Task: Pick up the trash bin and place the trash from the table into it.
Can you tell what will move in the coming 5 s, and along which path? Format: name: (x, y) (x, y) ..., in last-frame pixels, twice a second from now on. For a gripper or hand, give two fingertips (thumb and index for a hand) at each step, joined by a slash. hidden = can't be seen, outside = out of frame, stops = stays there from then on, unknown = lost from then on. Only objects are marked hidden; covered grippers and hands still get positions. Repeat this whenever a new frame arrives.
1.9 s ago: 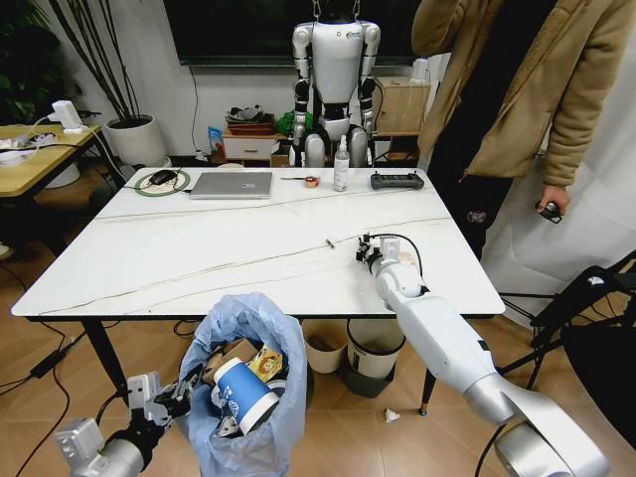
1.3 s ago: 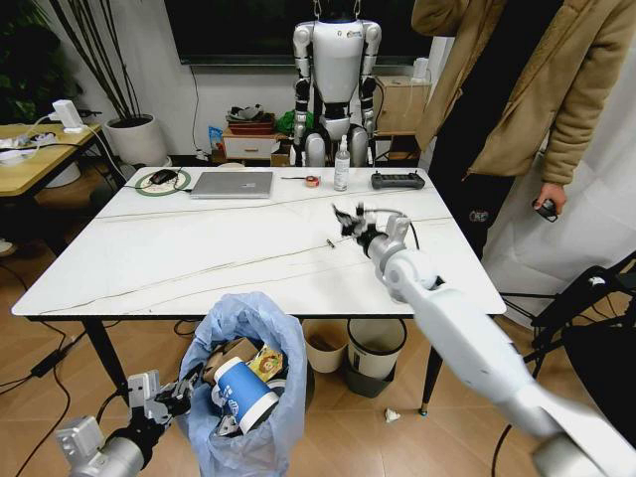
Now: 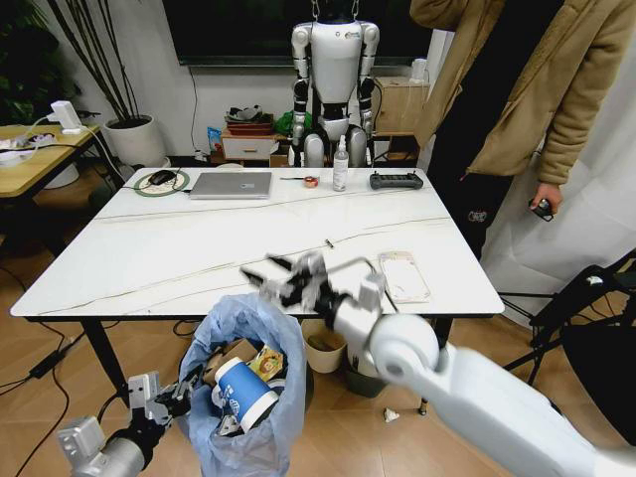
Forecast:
small dark battery: (330, 243) hidden (330, 243) (330, 243) (328, 243) (306, 261) (272, 289) (244, 312) hidden hidden hidden
robot's right gripper: (268, 261)/(247, 273) (312, 239)/(283, 246) (337, 240)/(310, 247) (338, 244)/(320, 249) (333, 250)/(329, 252) (328, 251)/(328, 251) (275, 243)/(274, 243) (258, 328)/(257, 329) (298, 253)/(278, 265) (400, 268)/(369, 282) (418, 272)/(388, 284)

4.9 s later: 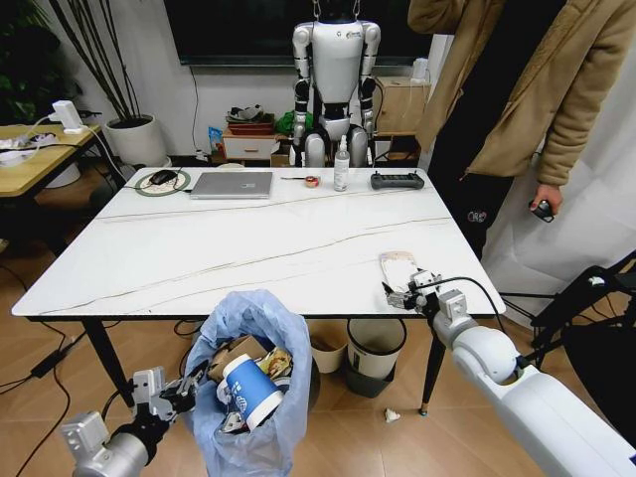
trash bin with blue liner: (251, 383) (251, 383) (250, 382) (250, 384) (247, 385) (242, 382) (242, 381) (242, 381) (245, 384) (247, 394) (242, 402)
translucent phone case: (404, 276) (404, 276) (401, 277) (396, 262) (308, 253) (249, 317) (241, 331) (252, 349) (242, 356) (244, 372) (242, 386)
robot's left gripper: (204, 364)/(205, 364) (205, 363)/(205, 363) (204, 361)/(204, 361) (203, 364)/(204, 364) (200, 367)/(200, 367) (195, 363)/(195, 363) (197, 362)/(198, 362) (198, 360)/(198, 360) (199, 364)/(199, 364) (202, 381)/(202, 381) (197, 385)/(198, 385)
robot's right gripper: (416, 272)/(386, 285) (417, 279)/(394, 288) (410, 286)/(405, 288) (402, 270)/(402, 270) (315, 253)/(315, 253) (269, 327)/(269, 328) (264, 337)/(264, 337) (270, 336)/(262, 345) (303, 297)/(275, 320) (434, 278)/(397, 284) (480, 346)/(442, 343)

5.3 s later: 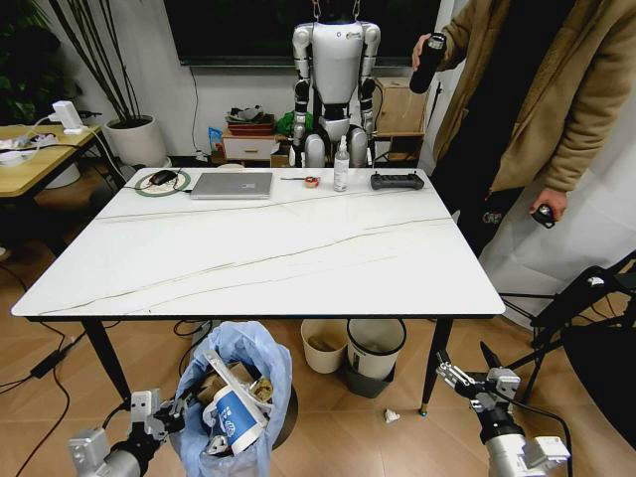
trash bin with blue liner: (237, 405) (246, 405) (237, 407) (226, 407) (228, 412) (225, 416) (223, 416) (218, 413) stops
translucent phone case: (237, 389) (246, 389) (235, 391) (224, 389) (227, 397) (225, 402) (222, 402) stops
black thermos bottle: (427, 63) (447, 15) hidden hidden hidden hidden hidden hidden hidden hidden hidden
black thermos lid: (543, 216) (546, 197) (553, 187) (554, 182) (554, 176) (556, 170) (559, 164) (563, 157) (567, 151) (570, 144) (571, 138)
hand on the left: (444, 50)/(418, 53) (469, 3)/(437, 2) outside outside outside outside outside outside outside outside outside
hand on the right: (532, 211)/(556, 218) (534, 194)/(558, 199) (541, 184)/(565, 189) (542, 180)/(566, 185) (542, 173)/(566, 178) (545, 168)/(569, 173) (547, 161)/(572, 166) (550, 155)/(577, 160) (554, 148)/(581, 153) (556, 142)/(583, 147) (557, 135)/(585, 141)
robot's left gripper: (194, 386)/(194, 386) (206, 391)/(206, 391) (195, 398)/(195, 398) (186, 400)/(186, 400) (189, 408)/(189, 408) (188, 415)/(188, 415) (186, 417)/(186, 417) (181, 411)/(182, 411) stops

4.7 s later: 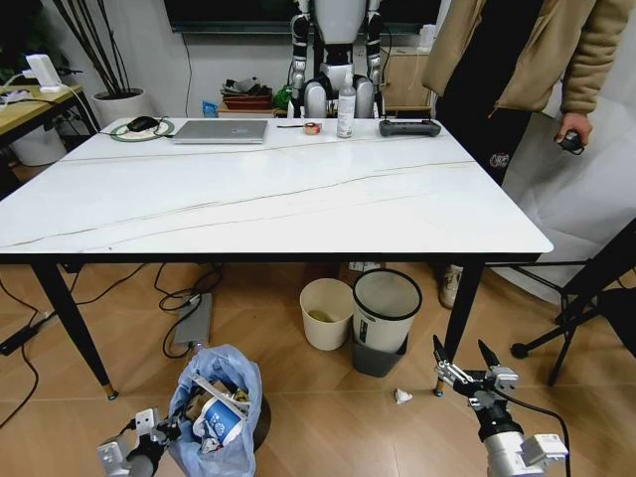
black thermos lid: (570, 142) (572, 135) (573, 129) (575, 122) (577, 116) (575, 116) (576, 116) (579, 116) stops
hand on the right: (556, 139)/(584, 145) (558, 133)/(586, 138) (559, 127)/(587, 132) (561, 120)/(589, 125) (562, 114)/(591, 119) (560, 113)/(589, 119) (561, 114)/(590, 119) (564, 113)/(593, 119) stops
robot's left gripper: (182, 409)/(182, 409) (181, 411)/(182, 411) (179, 416)/(179, 416) (178, 415)/(179, 415) (177, 414)/(178, 414) (177, 415)/(177, 415) (174, 419)/(174, 419) (172, 418)/(177, 416) (161, 421)/(184, 411) (144, 366)/(183, 368) (144, 356)/(185, 361)

